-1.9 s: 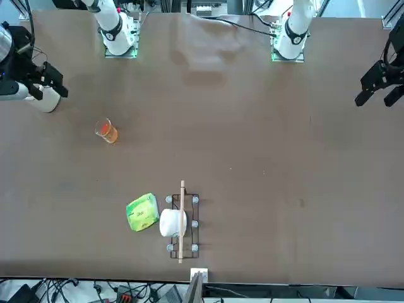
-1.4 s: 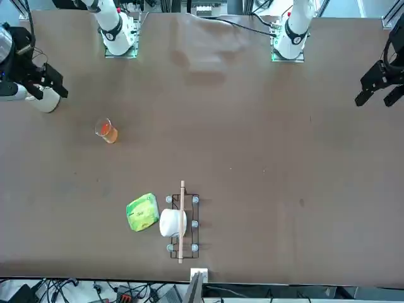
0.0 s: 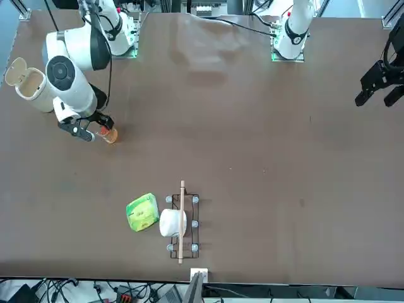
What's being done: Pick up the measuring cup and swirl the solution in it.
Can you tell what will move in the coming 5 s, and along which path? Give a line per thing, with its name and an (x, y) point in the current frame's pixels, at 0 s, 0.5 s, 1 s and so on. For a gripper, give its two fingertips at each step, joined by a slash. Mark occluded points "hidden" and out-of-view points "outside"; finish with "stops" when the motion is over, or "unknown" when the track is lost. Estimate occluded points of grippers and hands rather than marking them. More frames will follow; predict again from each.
small red measuring spoon: (107, 132) (107, 132) (107, 132) (107, 132) (107, 133) (108, 133) hidden hidden hidden (93, 123) (84, 116)
left black robot gripper: (110, 128)/(95, 129) (116, 131)/(101, 133) (118, 135)/(104, 136) (117, 135)/(105, 135) (116, 134)/(107, 134) (113, 133)/(109, 133) (112, 132)/(107, 132) (110, 132)/(106, 132) (109, 131)/(104, 131) (96, 122)/(92, 122) (85, 113)/(81, 114)

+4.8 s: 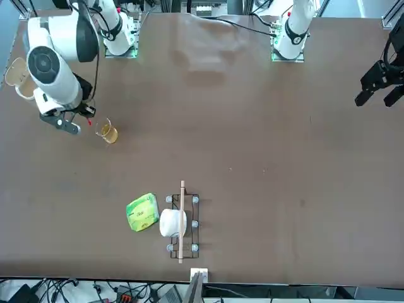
small red measuring spoon: (87, 119) (81, 114) (74, 114) (85, 114) (93, 117) (96, 121) (102, 125) (103, 125) (100, 128) (102, 129) (104, 129)
left black robot gripper: (89, 116)/(85, 117) (81, 110)/(78, 112) (73, 109)/(70, 111) (83, 109)/(80, 110) (90, 112)/(88, 114) (93, 116)/(90, 118) (98, 120)/(96, 122) (100, 120)/(98, 122) (97, 124)/(95, 126) (100, 124)/(97, 126) (103, 125)/(100, 127)

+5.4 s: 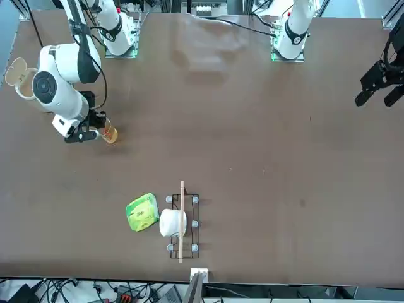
left black robot gripper: (105, 126)/(102, 128) (105, 121)/(102, 122) (98, 124)/(96, 126) (104, 130)/(102, 132) (110, 128)/(107, 129) (105, 123)/(103, 125) (97, 126)/(95, 129) (101, 131)/(98, 133) (110, 131)/(107, 134) (110, 128)/(108, 131) (108, 124)/(105, 126)

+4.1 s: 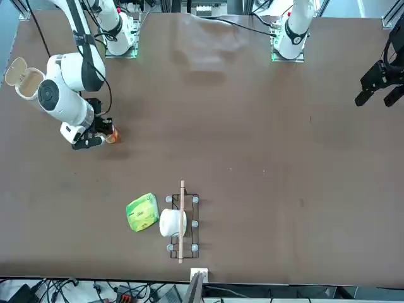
small red measuring spoon: (113, 134) (111, 130) (109, 127) (105, 128) (105, 130) (105, 131) (106, 131) (107, 133) (109, 133) stops
left black robot gripper: (112, 131)/(110, 134) (110, 127)/(107, 129) (107, 122)/(105, 125) (103, 125)/(100, 127) (102, 128)/(100, 130) (104, 129)/(101, 130) (106, 128)/(103, 130) (109, 129)/(105, 131) (113, 129)/(108, 131) (121, 130)/(105, 131) (109, 129)/(90, 129)

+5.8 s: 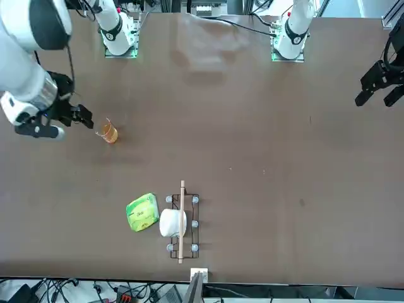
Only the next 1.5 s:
left black robot gripper: (92, 127)/(68, 125) (79, 116)/(54, 113) (70, 102)/(44, 100) (64, 90)/(39, 88)

